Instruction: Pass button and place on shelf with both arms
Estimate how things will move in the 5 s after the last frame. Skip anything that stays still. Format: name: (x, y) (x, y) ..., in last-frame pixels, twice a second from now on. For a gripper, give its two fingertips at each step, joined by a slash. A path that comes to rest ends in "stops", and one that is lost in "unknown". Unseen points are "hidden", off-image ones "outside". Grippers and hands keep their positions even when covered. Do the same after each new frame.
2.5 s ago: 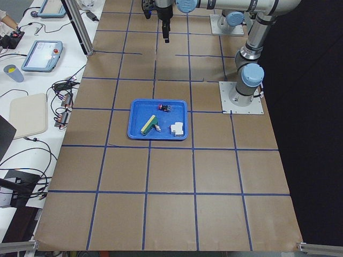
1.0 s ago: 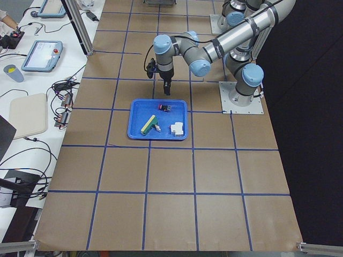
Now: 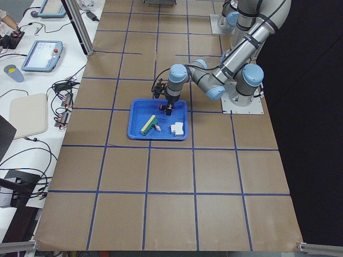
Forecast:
red and black push button: (165, 108) (165, 108) (165, 108) (165, 108) (165, 108) (165, 108) (165, 108) (163, 107) (160, 105) (156, 91) (151, 64)
robot's left gripper: (169, 115)/(171, 103) (169, 117)/(172, 104) (169, 114)/(172, 102) (169, 114)/(172, 103) (170, 117)/(173, 106) (169, 115)/(172, 107) (168, 115)/(171, 106) (167, 113)/(170, 106) (166, 112)/(168, 108) (157, 99)/(161, 96) (153, 72)/(158, 69)
robot's right gripper: outside outside outside outside outside outside outside (175, 3)/outside (174, 5)/(164, 3) stops

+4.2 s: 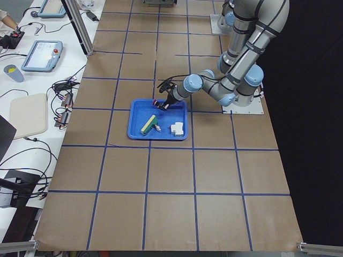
red and black push button: (159, 104) (153, 78) (148, 51) (150, 34) (153, 22) (156, 17) (159, 11) (161, 6) hidden hidden hidden
robot's left gripper: (162, 109)/(165, 105) (155, 86)/(159, 83) (152, 57)/(158, 55) (156, 38)/(162, 37) (159, 31)/(164, 30) (161, 25)/(167, 24) (166, 19)/(172, 19) (167, 16)/(173, 16) stops
robot's right gripper: (174, 5)/(163, 4) (175, 6)/(164, 4) (175, 5)/(163, 4) (174, 4)/(162, 3) (171, 7)/(159, 7) (170, 8)/(157, 9) (170, 9)/(157, 9) (172, 9)/(159, 10) (173, 9)/(160, 10) (175, 8)/(162, 9) (176, 7)/(164, 9)

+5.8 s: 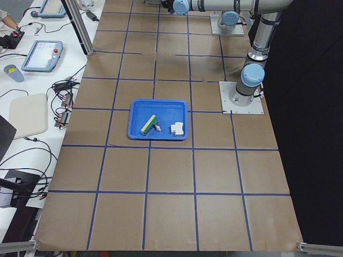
robot's left gripper: (169, 12)/(174, 12) (169, 12)/(174, 12) (167, 11)/(174, 11) (163, 9)/(176, 8) (165, 20)/(177, 15) (157, 34)/(166, 25) (157, 53)/(161, 41) (162, 56)/(163, 45) (164, 54)/(163, 43) stops
robot's right gripper: (178, 8)/(166, 10) (174, 9)/(168, 10) (174, 9)/(169, 10) (173, 8)/(168, 9) outside outside outside outside outside outside outside

